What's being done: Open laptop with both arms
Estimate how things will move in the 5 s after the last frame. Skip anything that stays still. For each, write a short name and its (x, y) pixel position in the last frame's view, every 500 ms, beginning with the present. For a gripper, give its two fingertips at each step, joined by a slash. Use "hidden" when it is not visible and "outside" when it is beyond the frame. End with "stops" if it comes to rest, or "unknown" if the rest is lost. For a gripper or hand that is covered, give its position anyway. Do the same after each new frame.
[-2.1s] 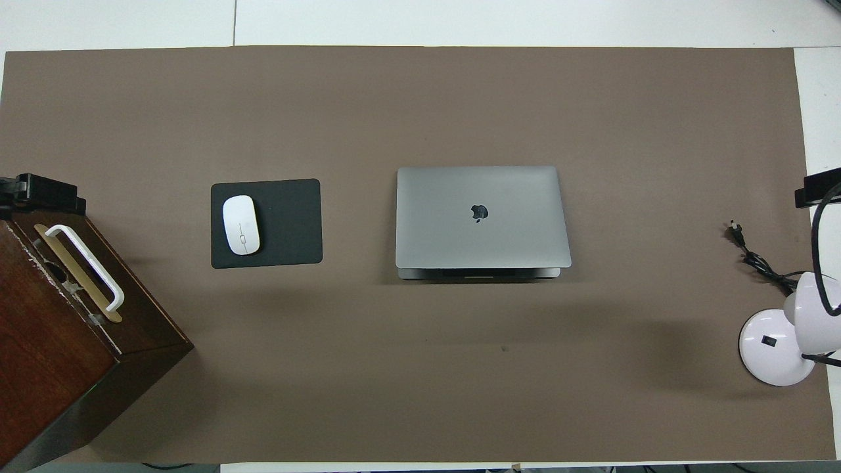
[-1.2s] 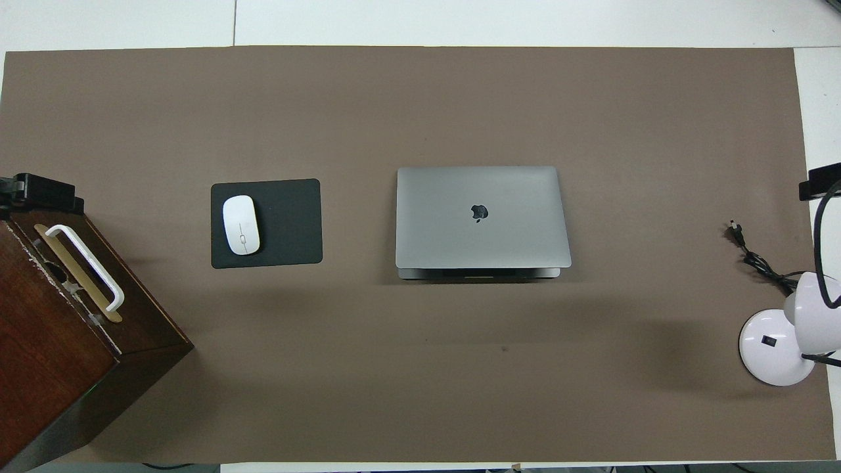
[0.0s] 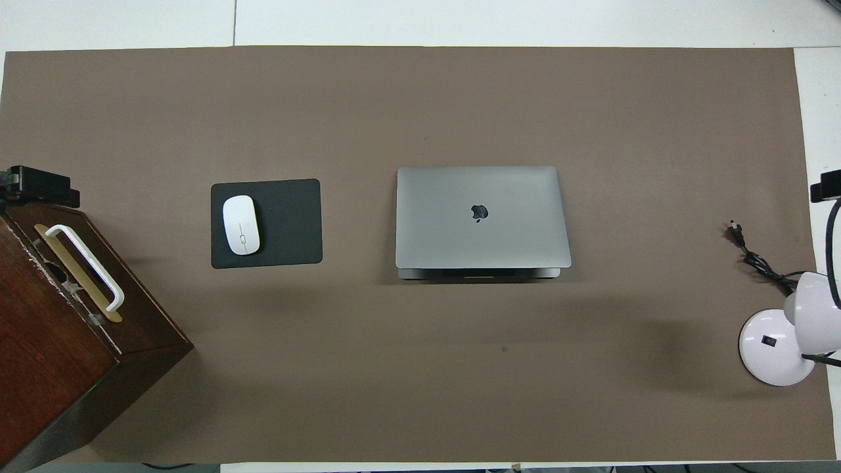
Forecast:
robot's left gripper: (70, 198)/outside (52, 200)/(33, 202) (46, 192)/(45, 192) (77, 190)/(76, 190) (122, 194)/(121, 194) (162, 206)/(162, 206) (210, 227)/(209, 227) (271, 250)/(270, 250) (312, 257)/(312, 256) (347, 265)/(346, 265) (374, 279)/(374, 279)
robot's right gripper: outside/(821, 191) outside/(820, 192) outside/(818, 190) outside/(819, 184) outside/(818, 184) outside/(818, 185) outside/(819, 182) outside/(821, 174) outside/(782, 136) (717, 142)/(673, 118) (598, 163)/(580, 124)

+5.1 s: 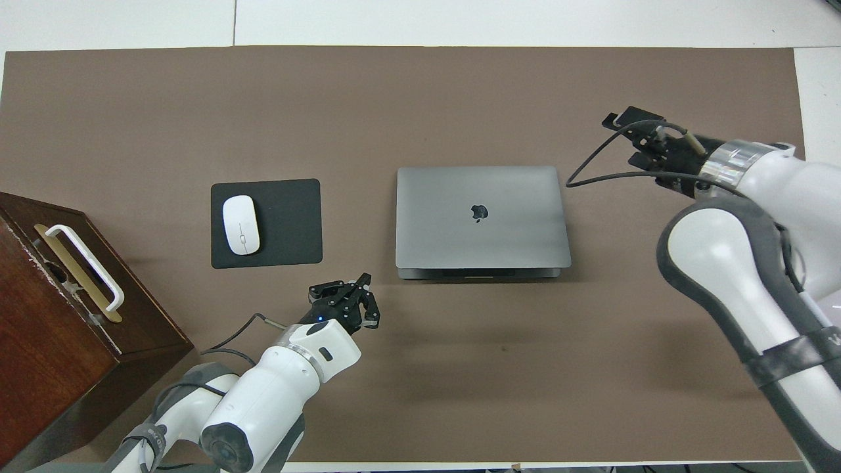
robot's left gripper: (381, 284)/(380, 284) (399, 284)/(398, 283) (406, 268)/(406, 268) (407, 261)/(407, 260) (404, 254)/(403, 254) stops
robot's right gripper: (580, 172)/(565, 132) (548, 219)/(536, 181) (512, 266)/(510, 225) (503, 290)/(507, 248) (494, 303)/(496, 261) (508, 299)/(511, 257) (521, 288)/(523, 246) (534, 271)/(536, 230) (529, 261)/(530, 219) (518, 244)/(520, 202) (528, 203)/(535, 158)

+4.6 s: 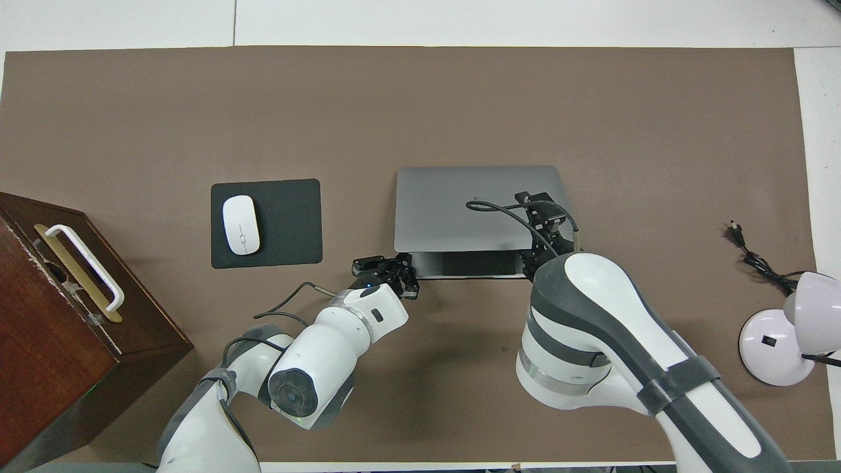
silver laptop: (481, 222) (481, 222) (480, 221) (480, 216) (482, 205) (482, 196) stops
robot's right gripper: (517, 239)/(519, 197) (530, 199)/(538, 154) (537, 176)/(549, 129) (550, 147)/(567, 98) (562, 138)/(578, 88) (575, 116)/(594, 65) (576, 112)/(593, 62) (580, 97)/(598, 45) (583, 91)/(594, 40) (496, 130)/(489, 83) (508, 121)/(495, 76)

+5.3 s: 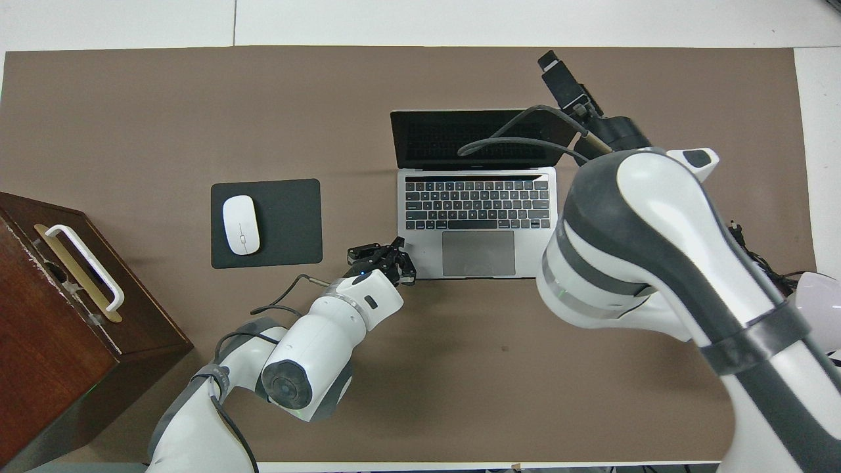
robot's left gripper: (401, 238)/(401, 238) (391, 230)/(391, 230) (373, 212)/(373, 211) (327, 218)/(322, 217) (271, 225)/(224, 222) (199, 230)/(137, 227) (115, 223)/(51, 230) (87, 217)/(19, 226) (46, 206)/outside (68, 205)/outside (71, 203)/outside
robot's right gripper: (576, 94)/(547, 59) (687, 63)/(631, 54) (728, 54)/(660, 62) (729, 55)/(660, 63) (732, 57)/(663, 64) (735, 56)/(666, 63) (738, 42)/(666, 52) (717, 26)/(651, 33) (689, 11)/(634, 11) (669, 13)/(620, 9) (664, 24)/(612, 15)

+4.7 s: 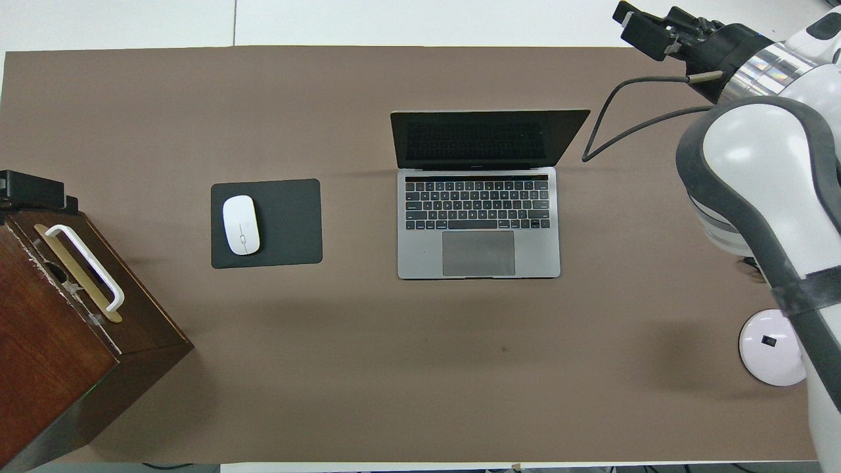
robot's right gripper: (669, 15)/(620, 12) (663, 38)/(612, 28) (691, 93)/(635, 77) (711, 135)/(651, 118) (758, 158)/(696, 135) (766, 165)/(703, 126) (828, 183)/(751, 163) outside/(763, 174) outside/(765, 171) stops

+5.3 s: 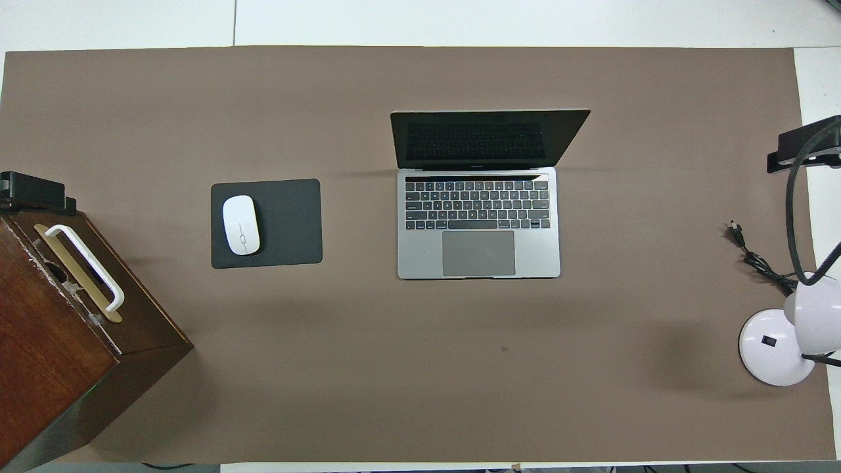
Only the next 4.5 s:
robot's right gripper: outside/(776, 163) outside/(785, 162) outside/(788, 151) outside/(789, 148) outside/(794, 143) outside/(808, 138) outside/(817, 151) outside/(814, 176) outside/(784, 201) outside/(778, 204)

